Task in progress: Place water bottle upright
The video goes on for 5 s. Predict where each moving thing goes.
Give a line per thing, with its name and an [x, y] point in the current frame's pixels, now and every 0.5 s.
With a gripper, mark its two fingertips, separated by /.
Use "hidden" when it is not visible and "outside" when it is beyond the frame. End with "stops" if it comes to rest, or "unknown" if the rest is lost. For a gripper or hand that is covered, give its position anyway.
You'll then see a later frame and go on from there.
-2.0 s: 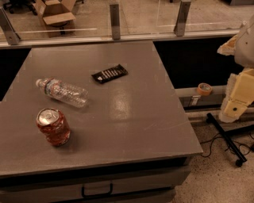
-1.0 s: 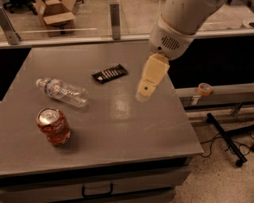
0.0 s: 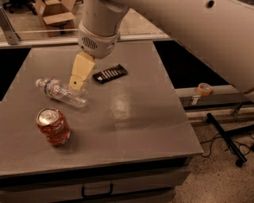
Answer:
clear plastic water bottle: [63, 93] [63, 93] [63, 93] [63, 93] [63, 93] [62, 91] [56, 87] [48, 86] [38, 96] [32, 103] [35, 96]
red soda can: [54, 127] [54, 127] [54, 127] [54, 127] [54, 127] [54, 127] [54, 127] [54, 127] [52, 129] stops
robot gripper with yellow fingers: [74, 91]/[99, 46] [63, 95]/[96, 56] [51, 96]/[87, 60] [43, 99]/[78, 66] [42, 103]/[73, 74] [48, 98]/[64, 79] [45, 95]/[55, 79] [38, 93]/[47, 77] [26, 104]/[35, 87] [17, 112]/[26, 93] [21, 104]/[30, 85]

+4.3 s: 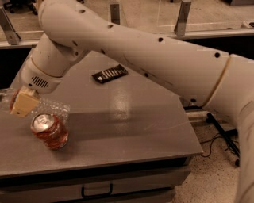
clear plastic water bottle: [31, 105] [34, 99] [37, 92] [42, 85] [51, 78] [57, 73] [61, 71] [66, 72] [70, 74] [74, 76] [77, 78]
robot gripper with yellow fingers: [15, 114]/[25, 95] [19, 107]/[29, 87] [24, 99]/[33, 79] [29, 92]/[39, 72] [37, 84]/[49, 64] [43, 78]/[55, 57] [47, 75]/[61, 55] [52, 75]/[67, 56] [56, 76]/[73, 58] [60, 77]/[79, 61] [63, 78]/[82, 63]

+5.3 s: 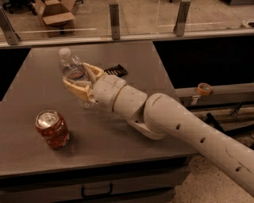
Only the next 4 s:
clear plastic water bottle: [78, 79] [80, 81] [80, 83] [82, 85] [89, 86] [87, 86] [85, 85] stops
robot gripper with yellow fingers: [63, 80]/[83, 65] [66, 81]/[86, 67] [65, 82]/[87, 69] [61, 89]/[92, 67] [54, 103]/[108, 61] [55, 102]/[107, 60] [57, 100]/[109, 57] [58, 99]/[115, 53] [59, 99]/[122, 48]

